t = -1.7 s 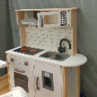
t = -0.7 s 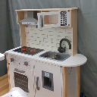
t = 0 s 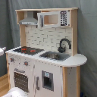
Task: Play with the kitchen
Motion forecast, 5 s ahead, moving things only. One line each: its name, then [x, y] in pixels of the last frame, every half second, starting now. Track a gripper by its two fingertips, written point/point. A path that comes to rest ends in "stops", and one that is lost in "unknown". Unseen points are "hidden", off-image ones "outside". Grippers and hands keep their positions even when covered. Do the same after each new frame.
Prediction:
gripper: outside/[5, 47] [0, 37]/[5, 42] [2, 31]/[6, 37] [3, 27]/[7, 35] [4, 26]/[8, 35] [6, 24]/[8, 34] [8, 23]/[10, 34] [12, 23]/[14, 35] [18, 25]/[19, 37] [20, 28]/[21, 34] [24, 29]/[24, 29]

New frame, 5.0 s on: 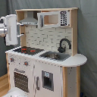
gripper: [24, 29]/[24, 29] [29, 27]/[29, 27] [33, 24]/[33, 24] [37, 22]/[37, 22] [42, 23]/[42, 23] [47, 23]/[47, 23] [51, 23]/[51, 23] [50, 21]/[50, 21] [49, 20]/[49, 20] [47, 19]/[47, 19] [45, 18]/[45, 18]

